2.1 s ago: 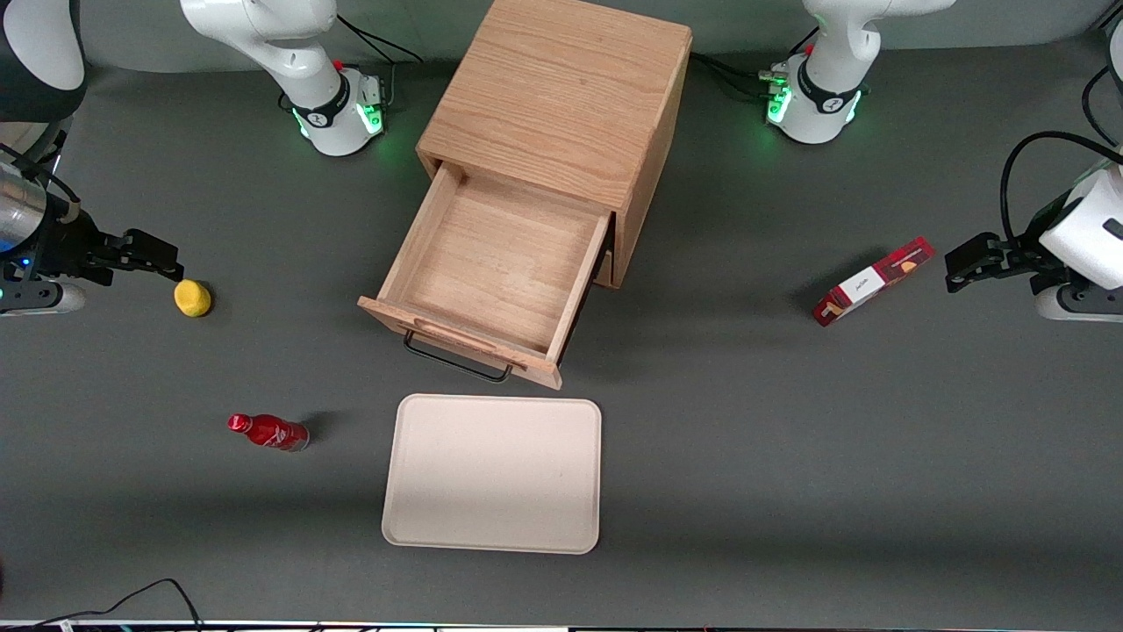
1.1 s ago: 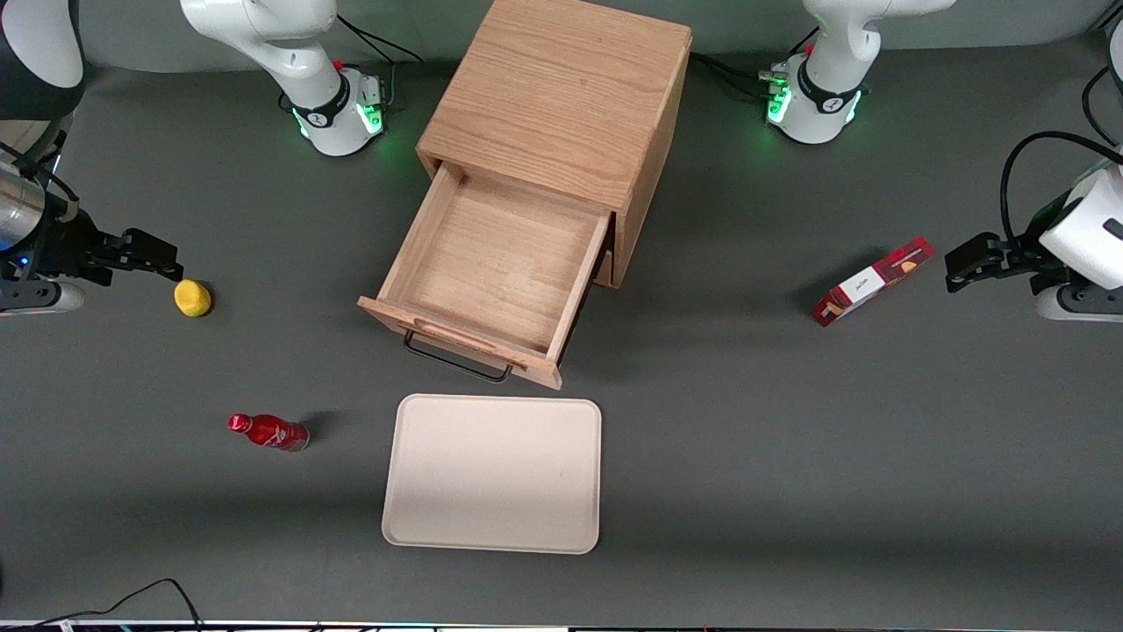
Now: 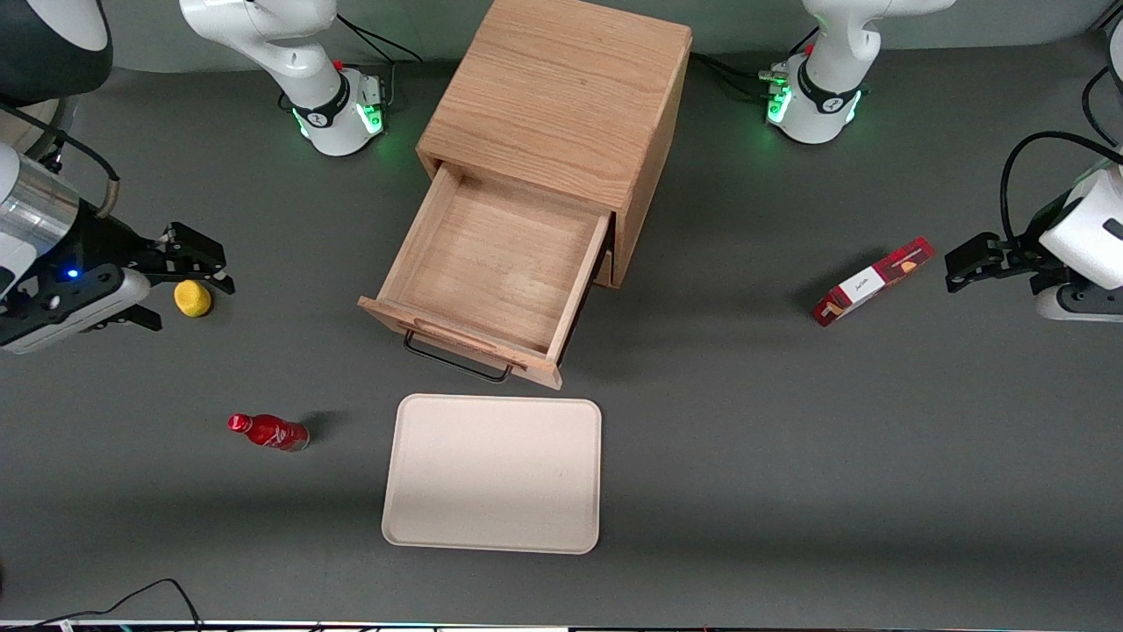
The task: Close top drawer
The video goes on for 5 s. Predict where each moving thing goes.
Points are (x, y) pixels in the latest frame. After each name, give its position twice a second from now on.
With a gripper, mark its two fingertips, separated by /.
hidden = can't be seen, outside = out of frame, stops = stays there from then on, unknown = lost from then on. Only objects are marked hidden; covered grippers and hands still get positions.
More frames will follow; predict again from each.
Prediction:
gripper: (163, 322)/(230, 289) (289, 348)/(343, 298) (329, 392)/(370, 339) (364, 397)/(398, 345) (396, 408)/(428, 359) (410, 401)/(442, 353) (416, 398)/(449, 350) (420, 398)/(452, 351) (422, 399)/(453, 353) (429, 397)/(459, 351) (440, 381)/(470, 334)

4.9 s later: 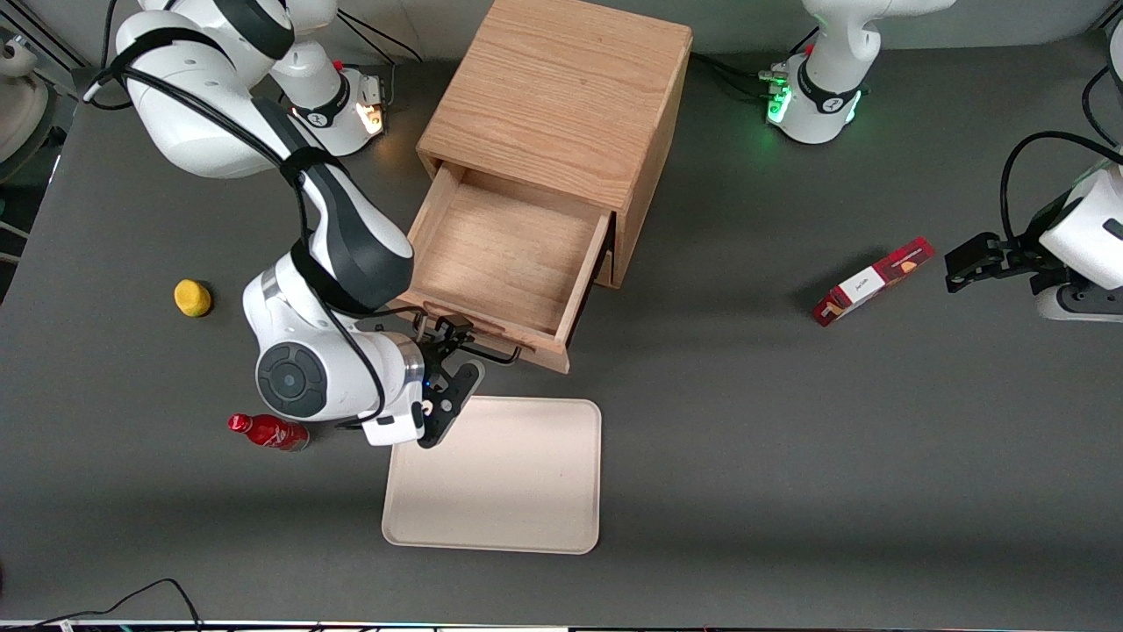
wooden top drawer: (502, 255) (510, 235) (518, 217) (524, 202) (530, 188) (537, 173) (543, 158) (549, 147) (551, 140) stops
gripper: (439, 385)/(468, 338) (447, 364)/(477, 318) (447, 340)/(477, 293) (453, 322)/(483, 275) (457, 306)/(486, 260) (465, 289)/(496, 244) (477, 278)/(507, 234) (485, 259)/(516, 214) (489, 253)/(522, 210) stops

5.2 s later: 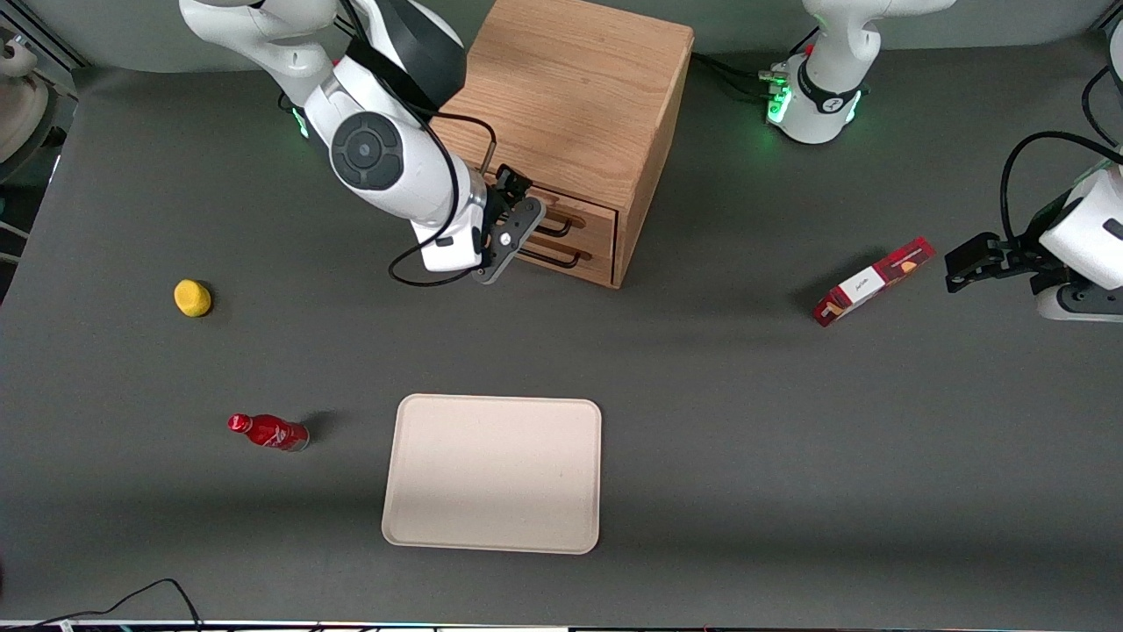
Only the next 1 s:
gripper: (489, 249)/(524, 203) (445, 223)/(491, 177) (202, 157)/(274, 148)

